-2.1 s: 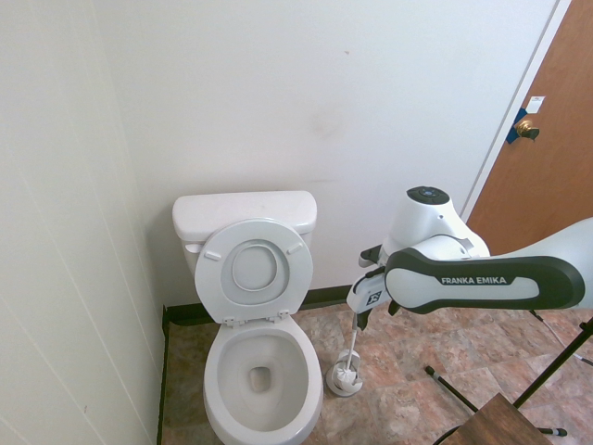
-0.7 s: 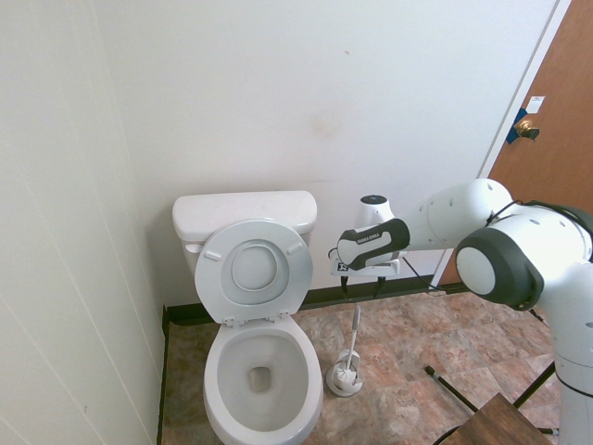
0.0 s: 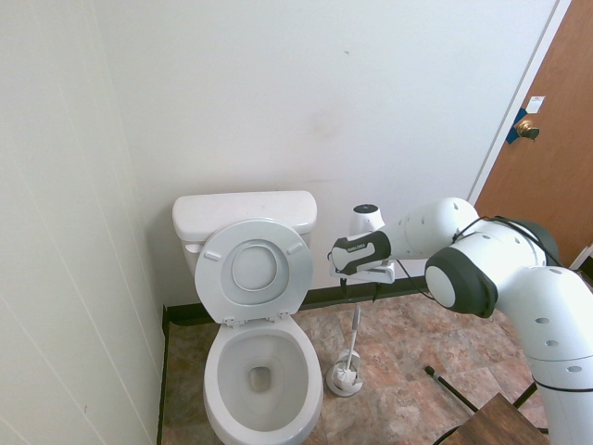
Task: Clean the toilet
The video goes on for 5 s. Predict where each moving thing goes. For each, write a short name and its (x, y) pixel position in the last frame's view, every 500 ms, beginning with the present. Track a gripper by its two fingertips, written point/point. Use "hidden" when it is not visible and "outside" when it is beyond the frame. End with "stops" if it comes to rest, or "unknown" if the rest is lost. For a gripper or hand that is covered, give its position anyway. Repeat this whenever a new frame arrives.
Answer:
white toilet brush: (350, 350) (350, 350) (350, 350) (350, 350) (350, 350) (350, 350) (350, 350) (351, 349) (353, 350) (360, 347) (370, 332)
robot gripper: (346, 299)/(373, 302) (346, 310)/(371, 314) (344, 317)/(368, 321) (343, 320)/(367, 324) (344, 320)/(365, 323) (348, 321)/(361, 322) (351, 321)/(357, 321) (352, 322)/(357, 322) (354, 326)/(360, 327) (362, 323)/(368, 323) (372, 307)/(379, 307)

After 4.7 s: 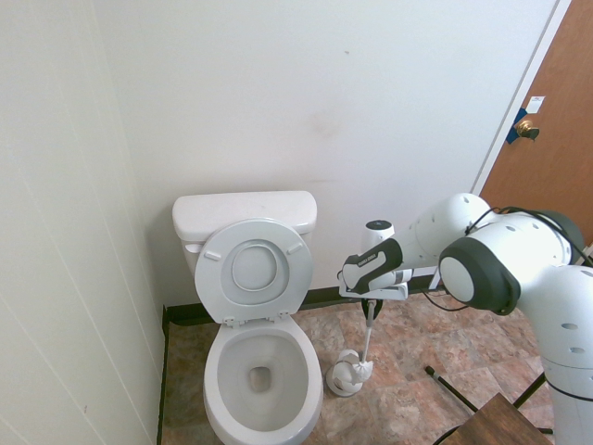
white toilet brush: (365, 345) (372, 320) (355, 297) (333, 290) (292, 300) (283, 307) (269, 330) (258, 338) (247, 346) (241, 352) (244, 361)
robot gripper: (367, 320)/(373, 320) (375, 296)/(383, 296) (361, 269)/(369, 269) (336, 260)/(345, 260) (296, 270)/(305, 270) (288, 276)/(297, 276) (271, 299)/(279, 299) (256, 313)/(264, 313) (244, 324)/(251, 324) (236, 332)/(244, 332) (237, 348)/(246, 347)

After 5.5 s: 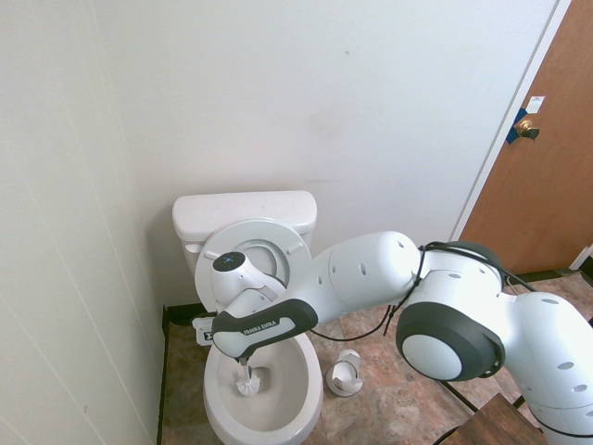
white toilet brush: (246, 370) (269, 366) (273, 357) (268, 351) (257, 351) (249, 348) (271, 315) (307, 296) (341, 286) (357, 296) (362, 305)
robot gripper: (239, 362)/(247, 362) (267, 352)/(275, 352) (272, 334)/(280, 333) (267, 322)/(274, 321) (254, 321)/(262, 320) (244, 318)/(253, 317) (270, 285)/(279, 285) (308, 266)/(317, 266) (344, 257)/(352, 257) (363, 268)/(370, 268) (367, 278)/(375, 278)

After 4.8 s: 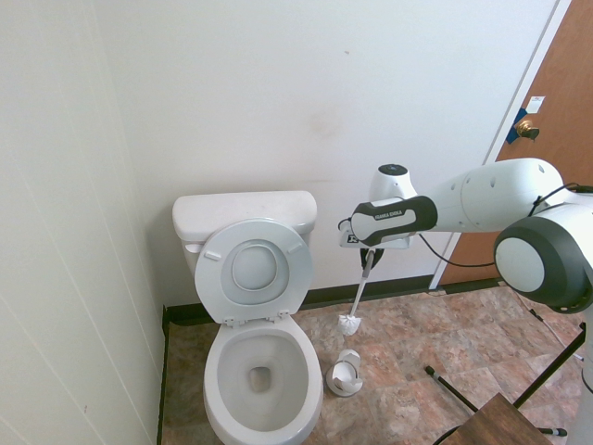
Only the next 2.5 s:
white toilet brush: (358, 297) (368, 317) (368, 339) (359, 345) (355, 347) (353, 351)
robot gripper: (363, 270)/(372, 270) (373, 291)/(381, 291) (373, 311)/(380, 312) (364, 319)/(371, 320) (358, 323)/(365, 323) (355, 326)/(363, 327)

